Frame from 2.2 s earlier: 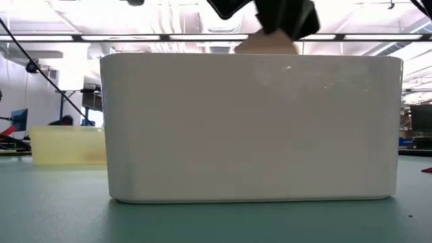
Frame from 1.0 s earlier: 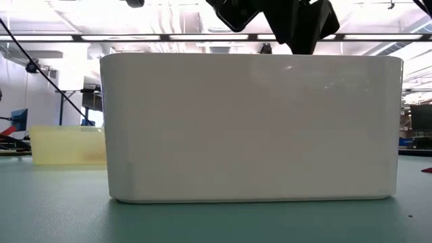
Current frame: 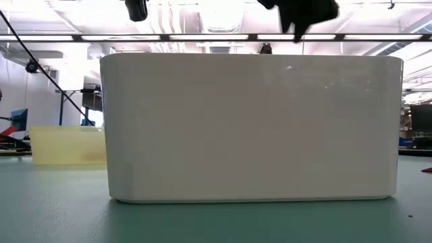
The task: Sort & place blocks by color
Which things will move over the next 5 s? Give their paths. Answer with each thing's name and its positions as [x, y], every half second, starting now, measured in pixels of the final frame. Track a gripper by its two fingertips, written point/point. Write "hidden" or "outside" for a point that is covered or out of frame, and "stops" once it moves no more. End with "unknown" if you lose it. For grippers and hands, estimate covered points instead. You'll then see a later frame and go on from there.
robot's right gripper: [279, 38]/[287, 46] [354, 68]/[363, 73] [422, 114]/outside outside outside outside [323, 73]/[335, 79] [265, 91]/[274, 94] [273, 119]/[282, 120] [274, 133]/[282, 134] [276, 137]/[284, 137]

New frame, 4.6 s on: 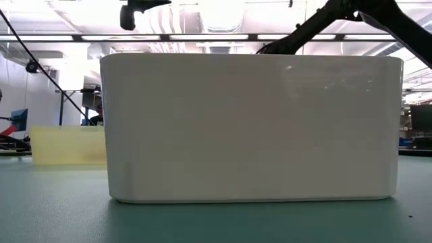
robot's right gripper: [275, 135]/[283, 135] [276, 138]/[284, 138] [272, 138]/[285, 138] [265, 100]/[278, 104] [264, 26]/[278, 38] outside outside outside outside outside outside

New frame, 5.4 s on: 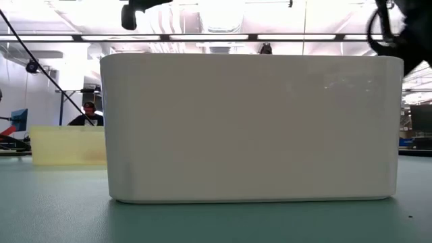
robot's left gripper: outside outside outside [167, 1]/outside [166, 2]/outside [166, 2]/outside [165, 3]/outside [165, 4]/outside [165, 2]/outside [178, 11]/outside [199, 47]/[208, 36]
robot's right gripper: outside [369, 89]/[376, 94] [306, 90]/[309, 93] [296, 106]/[295, 108] [306, 114]/[303, 116] [318, 128]/[315, 129] [324, 144]/[320, 144] [325, 144]/[319, 144] [300, 108]/[302, 109] [275, 54]/[277, 57] [271, 39]/[273, 43]

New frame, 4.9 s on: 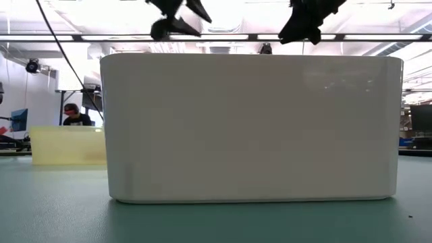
robot's left gripper: [197, 34]/[206, 21] [201, 79]/[207, 76] [203, 127]/[207, 128] [207, 137]/[212, 137] [205, 144]/[209, 143] [209, 123]/[209, 123] [208, 119]/[210, 118] [206, 138]/[210, 139] [204, 146]/[208, 147] [210, 123]/[212, 122] [206, 20]/[208, 12]
robot's right gripper: [272, 38]/[274, 42] [269, 50]/[270, 54] [265, 54]/[267, 59] [262, 62]/[265, 67] [261, 64]/[264, 70] [262, 61]/[265, 66] [262, 57]/[265, 62] [262, 57]/[265, 62] [262, 57]/[265, 62] [260, 54]/[263, 60] [242, 12]/[243, 19]

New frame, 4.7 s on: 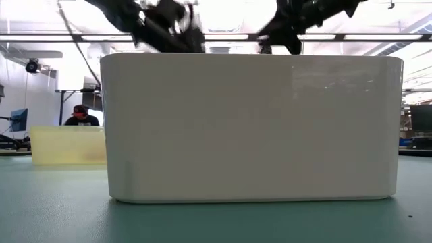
off-white block: hidden hidden hidden hidden hidden hidden hidden [271, 1] [262, 15] [217, 49] [211, 66]
robot's left gripper: [210, 77]/[214, 74] outside outside outside outside outside outside outside outside outside outside
robot's right gripper: [251, 38]/[253, 44] outside outside outside outside outside outside outside [261, 16]/[268, 29] [208, 57]/[219, 71] [193, 101]/[204, 112]

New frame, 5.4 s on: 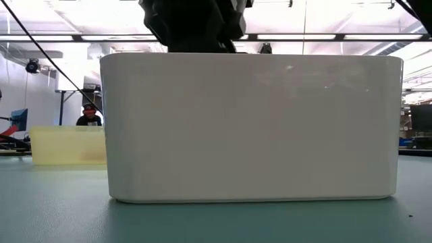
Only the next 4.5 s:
robot's left gripper: outside outside [196, 0]/outside [174, 63]/[190, 47] [193, 104]/[210, 95] [188, 135]/[205, 131] [188, 136]/[206, 132] [189, 136]/[206, 132] [188, 153]/[205, 150] [191, 155]/[200, 154]
robot's right gripper: [178, 101]/[193, 115] [180, 14]/[193, 41] outside outside outside outside/[247, 0] outside outside stops

